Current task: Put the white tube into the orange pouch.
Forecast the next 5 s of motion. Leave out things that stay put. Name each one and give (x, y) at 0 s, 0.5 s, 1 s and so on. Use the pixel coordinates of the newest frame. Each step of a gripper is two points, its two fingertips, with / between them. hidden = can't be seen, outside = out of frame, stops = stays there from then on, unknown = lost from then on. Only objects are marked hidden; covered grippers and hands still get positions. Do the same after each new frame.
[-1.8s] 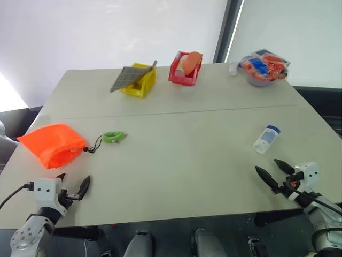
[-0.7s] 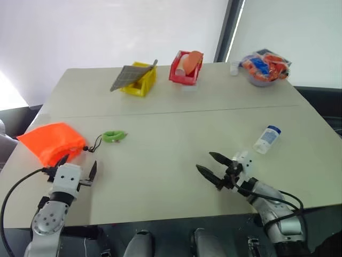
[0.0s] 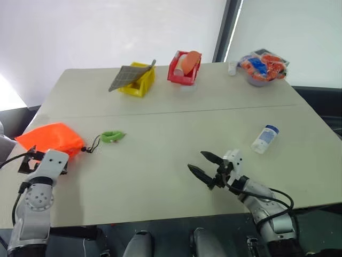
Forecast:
orange drawstring pouch: (52, 143) (51, 142) (65, 140) (129, 140) (149, 145) (147, 150) (149, 151) (150, 152) (150, 150) (150, 148) (148, 146)
white tube with blue cap: (267, 139) (267, 139) (267, 139) (267, 139) (267, 139) (267, 139) (267, 139) (262, 137) (224, 143) (183, 156) (164, 159)
green drawstring ring: (114, 137) (114, 137) (114, 137) hidden (157, 133) stops
left gripper: (36, 146)/(67, 155) (47, 156)/(54, 158) (77, 145)/(82, 147) (133, 134)/(137, 135) (146, 143)/(148, 145) (146, 153)/(148, 155) (151, 153)/(154, 155) (152, 153)/(154, 155) (149, 150)/(151, 151) (149, 147)/(151, 149) (152, 148)/(154, 150)
right gripper: (188, 164)/(200, 152) (183, 175)/(194, 157) (180, 173)/(191, 154) (189, 165)/(202, 149) (211, 148)/(228, 138) (240, 140)/(262, 139) (251, 138)/(273, 143) (253, 141)/(269, 144) (226, 153)/(236, 148) (190, 168)/(198, 157) (170, 167)/(177, 156)

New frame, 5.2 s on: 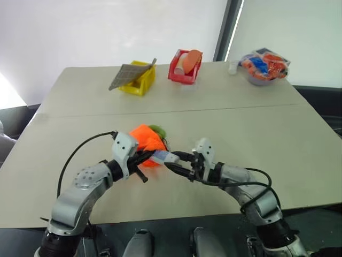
orange drawstring pouch: (147, 146) (145, 145) (144, 146) (142, 147) (139, 149) (134, 150) (130, 152) (130, 155) (128, 158) stops
white tube with blue cap: (159, 156) (153, 147) (149, 143) (145, 145) (142, 148) (137, 150) (133, 151) (132, 155) (130, 157) stops
green drawstring ring: (156, 132) (157, 132) (156, 132) (155, 132) (156, 132) (154, 133) (153, 134) (152, 135) (152, 138) (154, 138) (158, 138)
left gripper: (153, 149)/(156, 151) (153, 155)/(154, 156) (154, 154)/(157, 155) (152, 158)/(154, 160) (149, 163)/(150, 164) (141, 159)/(142, 161) (133, 155)/(134, 157) (126, 173)/(127, 175) (114, 165)/(123, 175) (114, 154)/(122, 161) (111, 145)/(120, 152)
right gripper: (164, 163)/(171, 152) (159, 152)/(167, 142) (154, 149)/(161, 138) (150, 152)/(157, 137) (147, 157)/(155, 142) (142, 157)/(147, 148) (137, 157)/(139, 154) (157, 157)/(159, 155) (148, 143)/(161, 133) (160, 137)/(169, 132) (175, 132)/(178, 130)

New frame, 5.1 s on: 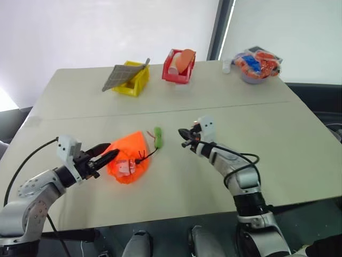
green drawstring ring: (158, 138) (160, 136) (162, 135) (170, 128) (174, 121) (174, 111) (173, 108) (172, 107) (169, 108) (167, 109) (166, 109)
left gripper: (111, 143)/(119, 150) (114, 145)/(122, 152) (116, 149)/(125, 156) (126, 144)/(135, 154) (139, 137)/(148, 152) (144, 134)/(157, 154) (149, 134)/(163, 154) (151, 135)/(164, 152) (152, 139)/(162, 149) (154, 141)/(160, 147) (152, 139)/(163, 148)
right gripper: (178, 131)/(180, 129) (175, 134)/(176, 132) (164, 135)/(166, 133) (170, 128)/(172, 126) (175, 122)/(177, 120) (175, 111)/(177, 108) (174, 108)/(176, 105) (172, 106)/(175, 104) (170, 107)/(172, 105) (168, 107)/(170, 106) (168, 108)/(170, 106)

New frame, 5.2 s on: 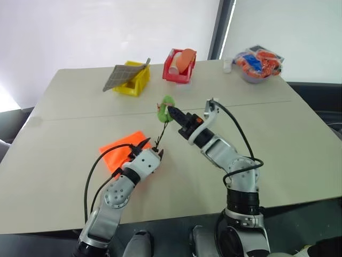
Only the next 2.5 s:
green drawstring ring: (166, 109) (167, 109) (168, 108) (189, 111) (190, 129) (186, 138)
left gripper: (151, 138)/(164, 149) (152, 139)/(161, 148) (153, 141)/(157, 146) (142, 151)/(146, 155) (128, 158)/(140, 169) (99, 166)/(118, 176)
right gripper: (167, 108)/(169, 106) (168, 107)/(170, 105) (169, 106)/(171, 105) (191, 110)/(194, 108) (199, 124)/(202, 122) (209, 140)/(218, 135)

